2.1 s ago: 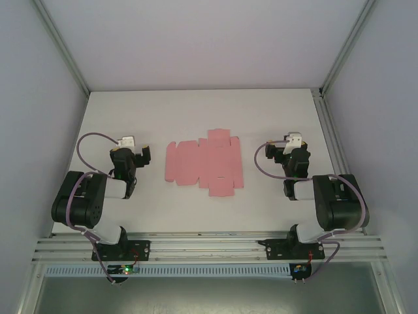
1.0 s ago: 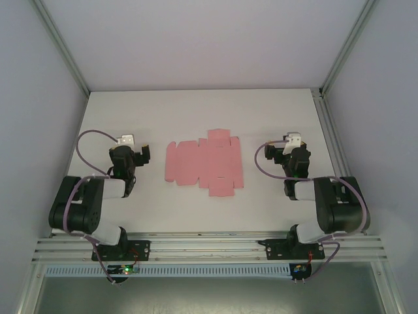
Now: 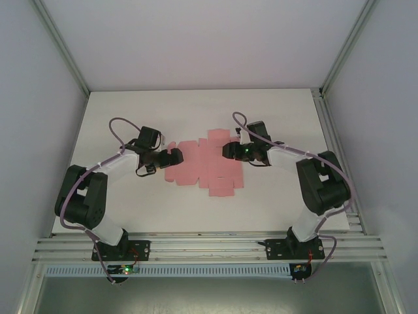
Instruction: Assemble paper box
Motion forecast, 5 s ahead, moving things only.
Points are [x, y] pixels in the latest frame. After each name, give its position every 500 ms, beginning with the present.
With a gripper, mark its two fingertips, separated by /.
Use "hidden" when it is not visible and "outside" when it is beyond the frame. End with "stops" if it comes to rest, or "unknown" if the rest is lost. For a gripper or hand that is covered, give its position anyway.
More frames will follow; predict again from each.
pink paper box: [207, 162] [210, 159] [211, 158] [212, 159] [213, 159] [215, 158] [218, 156] [215, 153] [208, 148] [205, 148] [203, 153]
robot's left gripper: [163, 164]/[182, 158] [166, 164]/[183, 158] [168, 175]/[178, 168] [174, 172]/[179, 168] [170, 173]/[176, 168] [179, 172]/[181, 169] [181, 161]/[181, 161] [180, 145]/[180, 145] [181, 138]/[181, 138] [177, 141]/[177, 141] [175, 145]/[175, 145]
robot's right gripper: [222, 152]/[230, 153] [230, 156]/[236, 157] [231, 156]/[238, 157] [231, 155]/[238, 157] [233, 156]/[240, 158] [233, 157]/[240, 158] [236, 157]/[249, 160] [246, 166]/[259, 172] [236, 171]/[245, 180] [230, 172]/[235, 185] [228, 158]/[230, 165]

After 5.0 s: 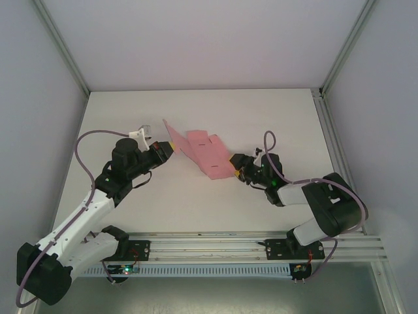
pink paper box: [203, 153] [205, 156] [203, 179] [209, 182] [209, 177] [210, 174] [211, 173] [211, 176] [205, 173] [210, 173] [211, 170]
robot's left gripper: [175, 145]/[175, 145] [166, 154]/[173, 151] [140, 147]/[163, 143] [166, 140]/[182, 148] [169, 148]/[177, 155] [177, 154]/[177, 154] [179, 158]/[179, 159] [179, 160]/[179, 161] [175, 155]/[176, 157] [147, 153]/[168, 152] [158, 149]/[178, 144]
robot's right gripper: [228, 159]/[230, 165] [233, 150]/[233, 150] [226, 161]/[226, 160] [230, 164]/[230, 164] [232, 162]/[232, 162] [236, 164]/[240, 144] [233, 152]/[236, 135] [230, 148]/[231, 141] [223, 143]/[223, 142] [224, 151]/[224, 151] [224, 149]/[224, 149]

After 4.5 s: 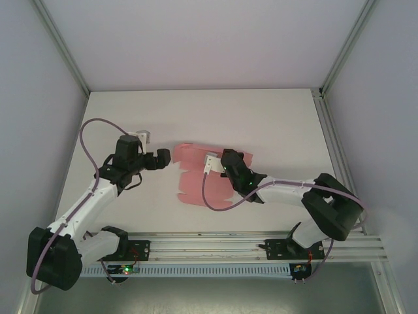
pink paper box: [210, 173] [211, 170] [211, 168] [210, 166] [212, 160] [207, 147] [202, 140] [200, 144] [201, 147] stops
robot's left gripper: [147, 153]/[168, 152] [159, 149]/[178, 144] [172, 152]/[189, 147] [182, 145]/[201, 143] [173, 148]/[194, 147] [137, 157]/[157, 149] [146, 136]/[163, 128] [173, 127]/[186, 125] [186, 128]/[197, 132] [158, 130]/[176, 129] [171, 125]/[186, 124]
robot's right gripper: [224, 151]/[224, 151] [224, 149]/[224, 149] [225, 148]/[225, 148] [227, 149]/[227, 149] [229, 146]/[229, 146] [236, 136]/[237, 135] [238, 143]/[238, 143] stops

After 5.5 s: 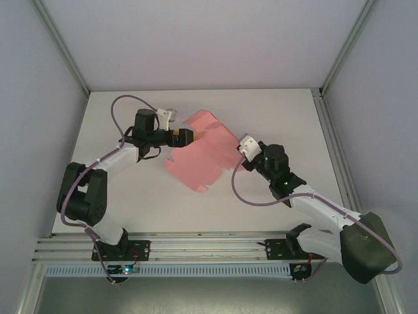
pink paper box: [204, 151] [207, 158] [209, 165] [211, 169] [211, 166] [213, 168] [214, 171] [214, 174] [214, 175] [210, 173] [211, 173]
robot's left gripper: [182, 133]/[196, 135] [181, 139]/[200, 144] [168, 153]/[190, 158] [135, 155]/[158, 149] [157, 146]/[169, 142] [181, 150]/[189, 151] [187, 153]/[195, 156] [187, 164]/[195, 167] [189, 161]/[196, 164] [188, 153]/[195, 156] [193, 150]/[200, 154]
robot's right gripper: [239, 144]/[240, 144] [239, 149]/[240, 148] [231, 148]/[231, 147] [221, 148]/[221, 148] [220, 147]/[220, 146] [221, 149]/[221, 148] [222, 151]/[222, 150] [224, 157]/[224, 156] stops

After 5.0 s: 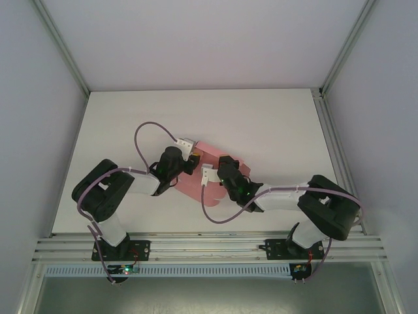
pink paper box: [211, 173] [212, 170] [214, 168] [212, 166] [206, 166] [200, 166] [202, 167] [208, 169] [211, 175] [212, 172] [213, 165]
robot's left gripper: [193, 150]/[200, 154] [196, 146]/[199, 148] [196, 148]/[197, 148] [188, 149]/[189, 149] [180, 142]/[181, 142] [177, 144]/[178, 144] [180, 147]/[181, 147] [187, 145]/[188, 146] [200, 150]/[200, 150] [203, 145]/[203, 146] [197, 141]/[198, 141]
robot's right gripper: [221, 158]/[221, 158] [219, 159]/[219, 159] [218, 159]/[218, 158] [220, 162]/[229, 144] [234, 143]/[260, 126] [219, 143]/[242, 127] [232, 144]/[254, 129] [237, 153]/[248, 145] [233, 161]/[236, 156] [232, 159]/[243, 147] [236, 154]/[251, 137]

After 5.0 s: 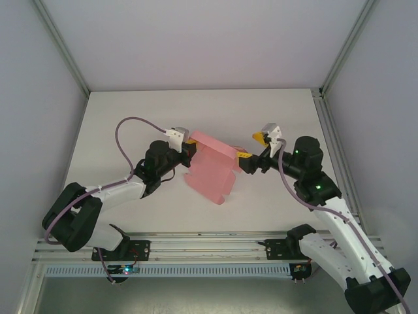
pink paper box: [213, 166] [213, 159] [213, 153] [215, 154] [218, 156] [217, 158] [215, 158] [213, 160] [211, 158] [215, 153] [226, 148]
robot's left gripper: [197, 141]/[198, 141] [200, 144]/[200, 144] [195, 141]/[195, 141] [187, 136]/[187, 135] [196, 140]/[196, 140] [197, 141]/[197, 141] [189, 141]/[190, 141] [191, 142]/[192, 142] [191, 142]/[191, 142] [193, 137]/[193, 137] [200, 138]/[201, 138]
robot's right gripper: [236, 153]/[252, 137] [226, 155]/[244, 140] [241, 144]/[266, 133] [245, 150]/[270, 143] [239, 141]/[264, 133] [235, 139]/[260, 132] [256, 141]/[283, 134] [247, 142]/[259, 139] [223, 155]/[231, 148] [222, 142]/[231, 137] [241, 128]/[241, 128]

